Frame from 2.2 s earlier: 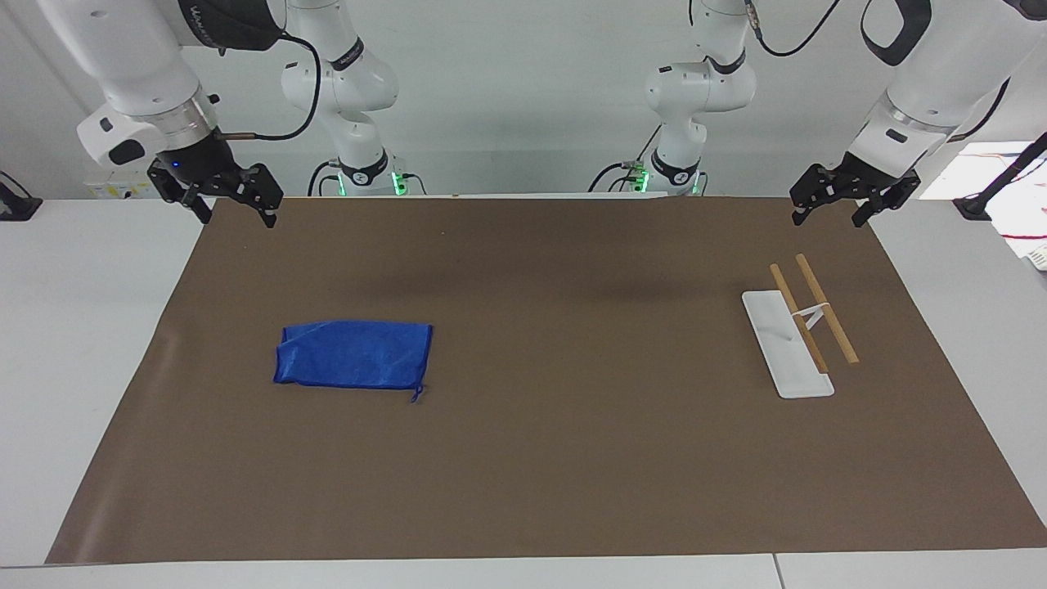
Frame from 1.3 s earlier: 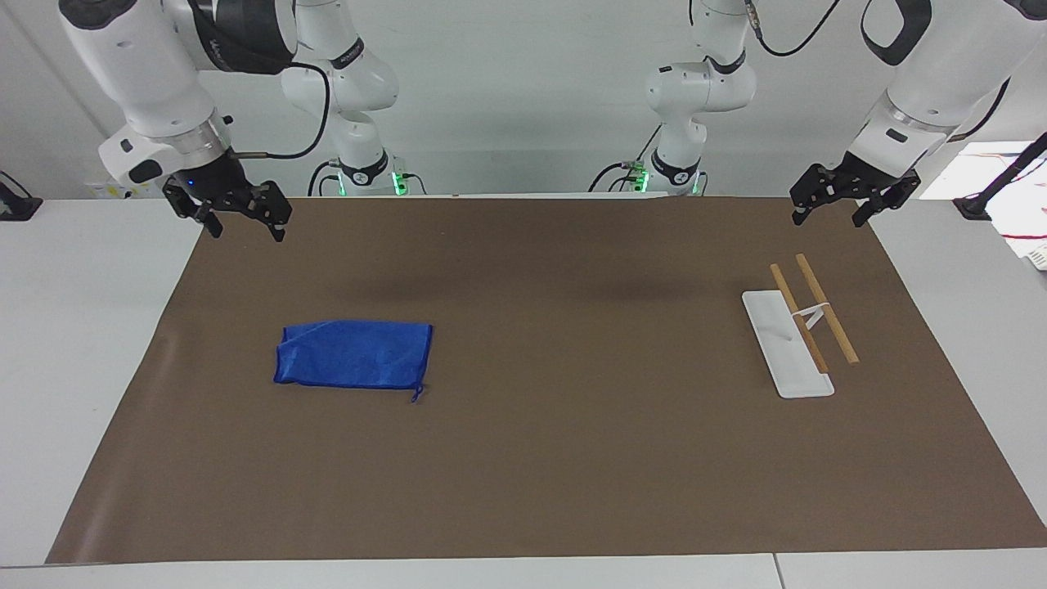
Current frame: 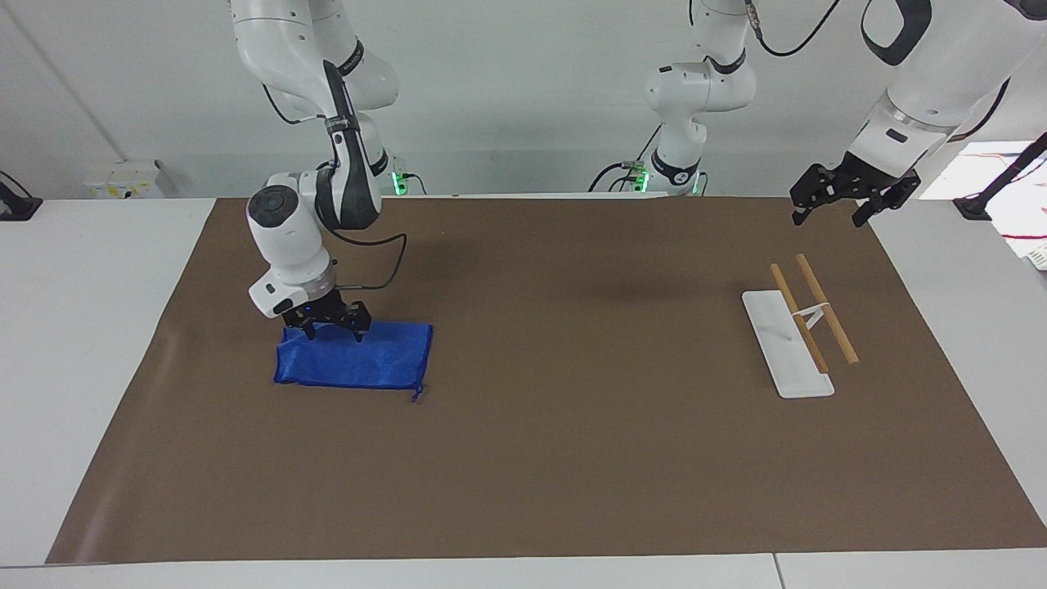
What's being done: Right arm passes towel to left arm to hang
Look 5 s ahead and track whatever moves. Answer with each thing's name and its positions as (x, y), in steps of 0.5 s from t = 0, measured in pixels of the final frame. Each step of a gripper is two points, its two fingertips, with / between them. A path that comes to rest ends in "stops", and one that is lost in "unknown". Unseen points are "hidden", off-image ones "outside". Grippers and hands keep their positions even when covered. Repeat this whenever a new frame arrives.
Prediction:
blue towel: (355, 355) (355, 355) (355, 355) (366, 338) (421, 311) (532, 291) (625, 276) (663, 263) (678, 253) stops
robot's left gripper: (800, 221)/(855, 222) (800, 220)/(855, 222) (800, 220)/(855, 222) (800, 220)/(855, 222) (800, 220)/(855, 222) (800, 220)/(855, 222) (800, 220)/(855, 222) (795, 223)/(847, 221) (761, 235)/(796, 216) (743, 264)/(743, 228) (707, 278)/(699, 239)
robot's right gripper: (314, 338)/(358, 340) (314, 346)/(355, 348) (330, 346)/(339, 346) (343, 323)/(345, 323) (416, 285)/(419, 285) (523, 269)/(525, 269) (614, 259)/(616, 259) (659, 236)/(661, 236) (665, 233)/(667, 233) (673, 225)/(675, 225) (673, 225)/(675, 226)

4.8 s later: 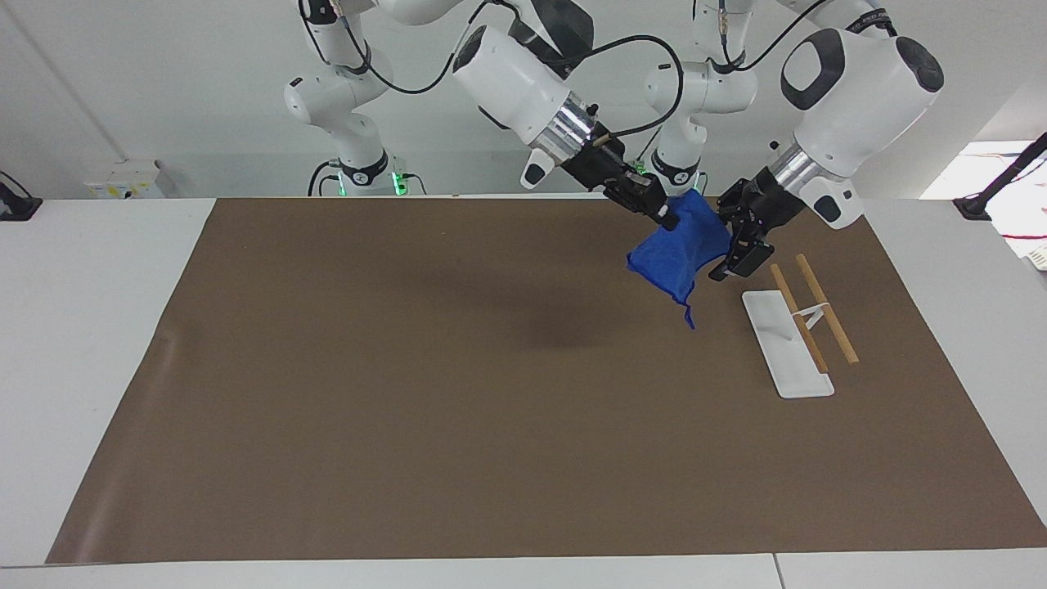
blue towel: (681, 249) (678, 251) (677, 260) (676, 296) (744, 308) (798, 328) (816, 335) stops
robot's left gripper: (717, 276)/(711, 236) (702, 274)/(697, 251) (704, 269)/(704, 268) (719, 277)/(719, 276) (778, 293)/(778, 292) (834, 312)/(834, 312) (865, 323)/(865, 323) (884, 320)/(884, 320) (888, 319)/(888, 319) (882, 319)/(882, 319) (856, 310)/(855, 310)
robot's right gripper: (673, 225)/(675, 225) (673, 226)/(675, 226) (667, 232)/(669, 232) (615, 271)/(638, 268) (442, 352)/(490, 351) (321, 328)/(378, 330) (221, 229)/(279, 235) (217, 218)/(274, 225) (221, 219)/(278, 228) stops

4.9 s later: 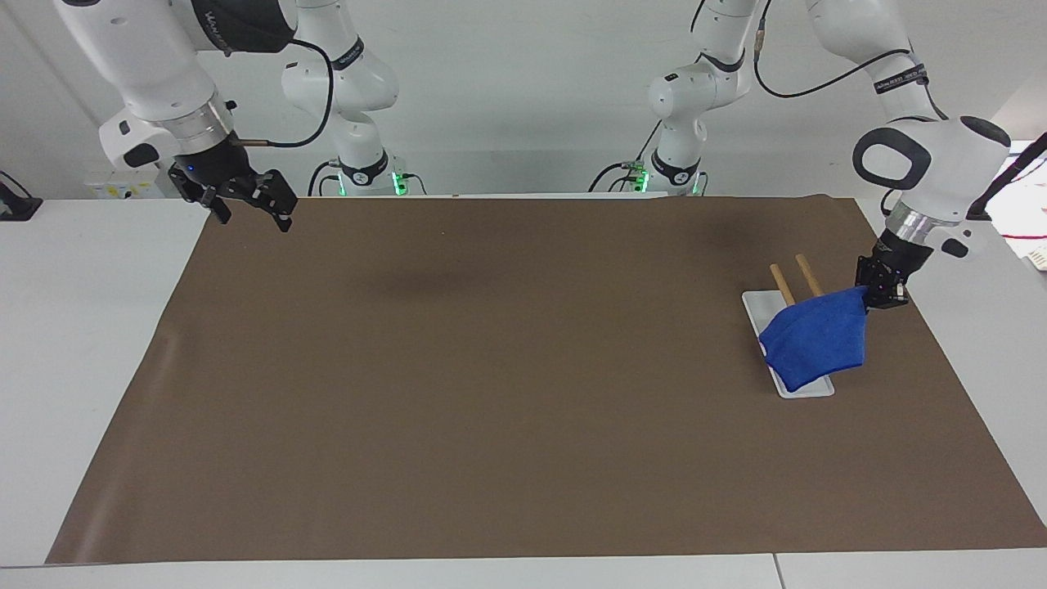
robot's left gripper: (859, 315)/(858, 314) (869, 310)/(869, 310) (878, 312)/(877, 310) (913, 320)/(889, 297) (906, 325)/(894, 297) (807, 322)/(830, 302) (792, 284)/(839, 273) (799, 261)/(850, 255) (810, 253)/(862, 250) (805, 249)/(856, 246) (801, 245)/(852, 241)

